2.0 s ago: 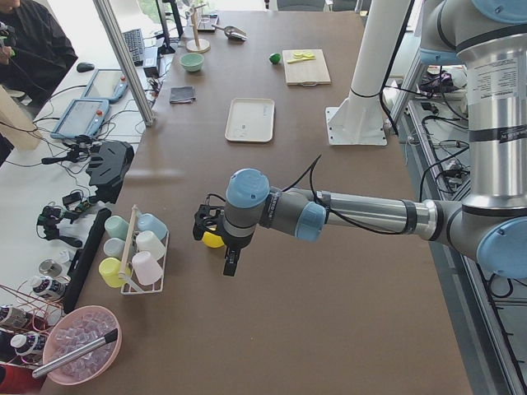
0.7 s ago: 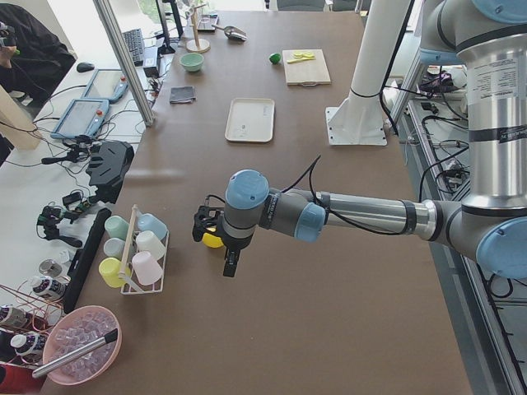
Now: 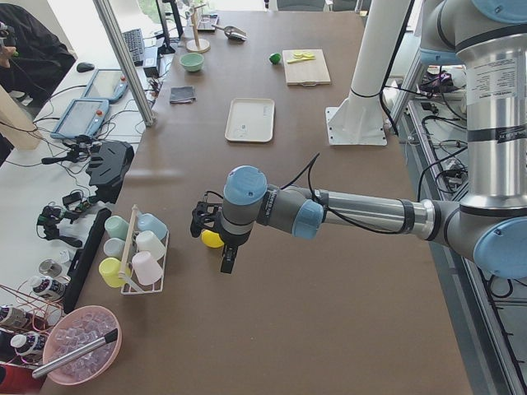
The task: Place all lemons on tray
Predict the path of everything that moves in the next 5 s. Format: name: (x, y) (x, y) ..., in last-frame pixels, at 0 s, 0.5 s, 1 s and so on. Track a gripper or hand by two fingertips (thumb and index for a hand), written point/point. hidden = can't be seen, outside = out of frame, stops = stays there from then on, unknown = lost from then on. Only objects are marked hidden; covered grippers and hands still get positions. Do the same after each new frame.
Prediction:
person's hand: (7, 48)/(16, 50) (7, 48)/(16, 49) (7, 48)/(16, 48) (7, 48)/(16, 47) (10, 48)/(20, 49) (6, 49)/(15, 50) (6, 51)/(15, 49) (5, 54)/(13, 52) (3, 58)/(8, 60) stops
robot's left gripper: (226, 269)/(232, 240) (226, 269)/(232, 241) (225, 267)/(231, 239) (219, 261)/(228, 234) (213, 256)/(224, 229) (210, 242)/(222, 216) (213, 228)/(222, 204) (212, 223)/(219, 198) (213, 218)/(220, 194) stops
robot's right gripper: (266, 10)/(267, 4) (266, 10)/(266, 4) (263, 9)/(264, 3) (260, 10)/(260, 4) (259, 12)/(258, 6) (258, 19)/(256, 13) (257, 32)/(254, 27) (259, 49)/(257, 42) (263, 60)/(261, 53) (269, 62)/(266, 56) (275, 64)/(272, 57)

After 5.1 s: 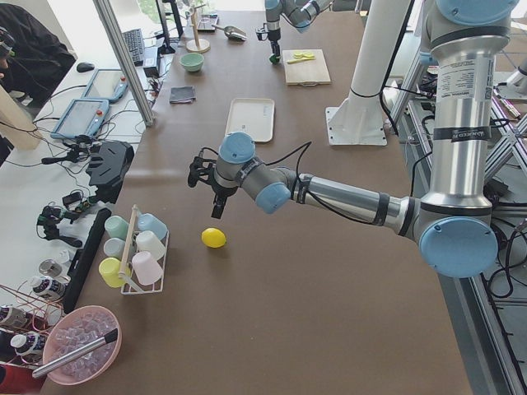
yellow lemon: (213, 238) (213, 238) (213, 238) (213, 238) (213, 238) (213, 238) (213, 238) (214, 238) (214, 238) (215, 225) (219, 185)
green lime: (275, 58) (275, 58) (271, 57) (268, 55) (263, 61) (258, 66) (255, 70) (254, 72) (252, 74) (251, 76) hidden
person's hand: (2, 60)/(7, 64) (6, 54)/(15, 50) (7, 52)/(16, 49) (8, 51)/(16, 48) (7, 47)/(17, 49) (6, 44)/(18, 50) (6, 41)/(19, 49) (5, 39)/(17, 46) stops
robot's left gripper: (215, 215)/(222, 191) (216, 215)/(222, 191) (213, 211)/(220, 189) (203, 223)/(216, 204) (195, 241)/(211, 224) (193, 240)/(208, 223) (193, 239)/(207, 220) (199, 241)/(212, 223) (204, 248)/(216, 230) (210, 231)/(218, 217) (202, 186)/(207, 171)
robot's right gripper: (276, 63)/(274, 57) (278, 64)/(276, 60) (277, 61)/(275, 58) (270, 61)/(269, 58) (261, 66)/(261, 63) (259, 73)/(259, 70) (257, 77)/(257, 74) (255, 79)/(255, 76) (254, 81)/(254, 77) (252, 84)/(252, 81) (249, 90)/(249, 87)

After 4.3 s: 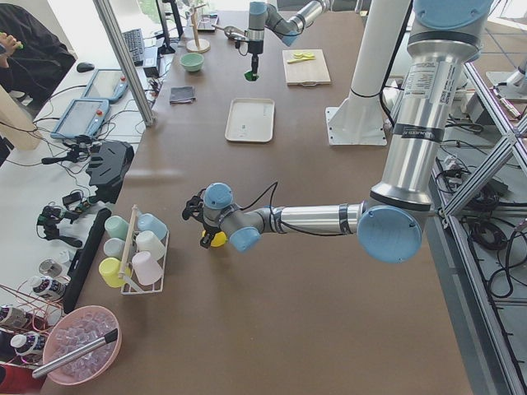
yellow lemon: (214, 238) (218, 199) (221, 159) (227, 130) (239, 125) (253, 125) (259, 125) stops
green lime: (251, 76) hidden hidden hidden hidden (250, 111) hidden hidden hidden hidden hidden
robot's left gripper: (209, 241)/(217, 227) (206, 203)/(212, 188) (206, 155)/(209, 141) (227, 137)/(229, 125) (238, 133)/(239, 121) (253, 133)/(255, 122) (251, 128)/(254, 113) (218, 121)/(224, 105) (187, 149)/(197, 131) (184, 203)/(194, 183) (202, 252)/(211, 226)
robot's right gripper: (252, 83)/(252, 80) (251, 87)/(251, 84) (242, 97)/(243, 93) (243, 106)/(243, 102) (251, 113)/(251, 109) (245, 107)/(246, 100) (236, 85)/(238, 80) (238, 58)/(238, 53) (243, 43)/(243, 37) (249, 30)/(249, 24) (254, 22)/(255, 16)

